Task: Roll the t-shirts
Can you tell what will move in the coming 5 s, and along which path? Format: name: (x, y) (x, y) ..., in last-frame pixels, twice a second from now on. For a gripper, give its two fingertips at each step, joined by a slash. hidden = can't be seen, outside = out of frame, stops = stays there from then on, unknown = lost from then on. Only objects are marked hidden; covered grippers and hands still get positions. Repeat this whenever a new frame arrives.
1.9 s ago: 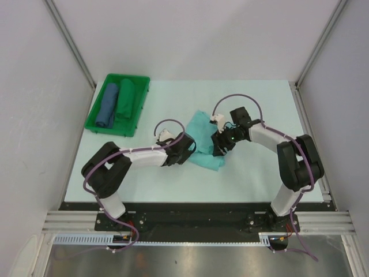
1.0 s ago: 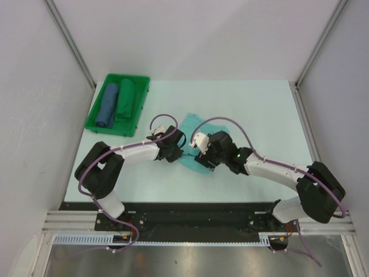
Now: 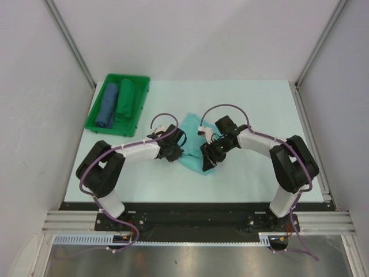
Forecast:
robot's left gripper: (179, 157)/(179, 157) (179, 157)/(179, 157) (179, 157)/(179, 157) (180, 157)/(180, 157) (180, 157)/(180, 157) (180, 157)/(180, 157) (178, 157)/(180, 156) (171, 162)/(182, 152) (174, 158)/(184, 147) (174, 159)/(182, 151) (180, 155)/(185, 149)
robot's right gripper: (203, 170)/(209, 165) (204, 170)/(210, 166) (207, 170)/(209, 170) (207, 163)/(214, 155) (197, 179)/(200, 166) (195, 169)/(198, 160) (197, 166)/(198, 164) (200, 165)/(201, 164) (201, 163)/(202, 163) stops

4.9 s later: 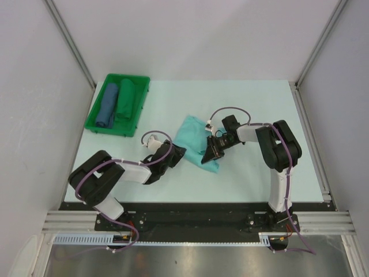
robot's left gripper: (179, 155)/(185, 149) (186, 150)/(186, 150) (182, 152)/(182, 152) (180, 153)/(180, 153) (180, 154)/(180, 154) (167, 155)/(180, 145) (171, 161)/(182, 152) (182, 154)/(189, 146) (188, 148)/(188, 148) (180, 154)/(180, 154) (178, 156)/(178, 156)
robot's right gripper: (202, 162)/(203, 162) (202, 161)/(207, 159) (199, 167)/(205, 155) (192, 174)/(195, 161) (196, 163)/(197, 159) (198, 158)/(199, 156) (199, 157)/(200, 157) (199, 156)/(200, 156) (198, 155)/(204, 154) (198, 166)/(205, 152) (190, 178)/(192, 164)

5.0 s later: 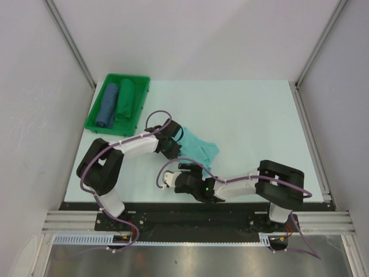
turquoise t-shirt: (196, 149) (196, 149) (196, 147) (196, 146) (198, 145) (200, 144) stops
robot's left gripper: (178, 156)/(178, 156) (178, 156)/(178, 156) (168, 157)/(179, 146) (172, 151)/(181, 142) (178, 148)/(185, 141) (186, 140)/(186, 140) (186, 140)/(187, 140) (186, 140)/(186, 140) (184, 140)/(187, 138) (177, 143)/(188, 136) (189, 148)/(198, 139)
robot's right gripper: (190, 178)/(192, 164) (193, 165)/(195, 159) (198, 159)/(200, 156) (199, 155)/(201, 155) (201, 154)/(202, 155) (202, 149)/(211, 144) (196, 157)/(203, 145) (199, 159)/(205, 147) (204, 153)/(207, 148) stops

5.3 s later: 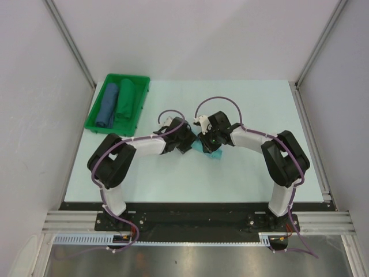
turquoise t-shirt: (203, 144) (204, 143) (204, 142) (204, 141) (198, 135) (177, 124) (154, 110) (146, 99) (140, 95) (133, 93) (129, 91)
green plastic bin: (118, 104) (118, 104) (118, 104) (118, 104) (118, 104) (118, 104) (117, 104) (116, 104) (111, 104) stops
rolled dark blue t-shirt: (107, 105) (107, 105) (107, 105) (107, 105) (107, 105) (107, 105) (107, 105) (106, 105) (101, 104) stops
rolled green t-shirt: (125, 100) (125, 100) (125, 100) (125, 100) (125, 100) (125, 100) (125, 100) (124, 100) (119, 99) (116, 99) (115, 99)
robot's left gripper: (191, 147)/(198, 138) (191, 145)/(199, 138) (190, 143)/(200, 137) (194, 140)/(199, 137) (196, 135)/(197, 134) (171, 117)/(173, 117) (149, 100)/(150, 100) (143, 93)/(144, 94) (136, 92)/(137, 92) (133, 93)/(134, 93) (126, 89)/(128, 89)
robot's right gripper: (204, 151)/(207, 149) (204, 151)/(207, 149) (202, 150)/(205, 149) (201, 150)/(204, 149) (201, 144)/(212, 141) (225, 130)/(237, 127) (238, 132)/(249, 130) (243, 136)/(254, 135) (244, 140)/(255, 138) stops

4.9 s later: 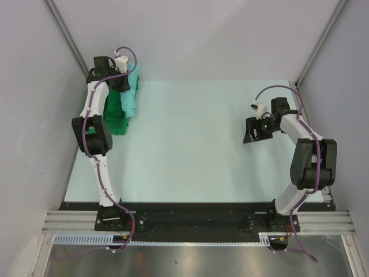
turquoise t-shirt: (130, 91) (127, 93) (126, 98) (126, 99) stops
robot's left gripper: (128, 88)/(129, 88) (125, 91)/(126, 92) (125, 99)/(126, 100) (128, 103)/(129, 104) (128, 102)/(129, 102) (126, 99)/(127, 100) (125, 98)/(131, 100) (119, 90)/(132, 93) (118, 79)/(128, 80) (119, 87)/(132, 89) (114, 83)/(131, 84)

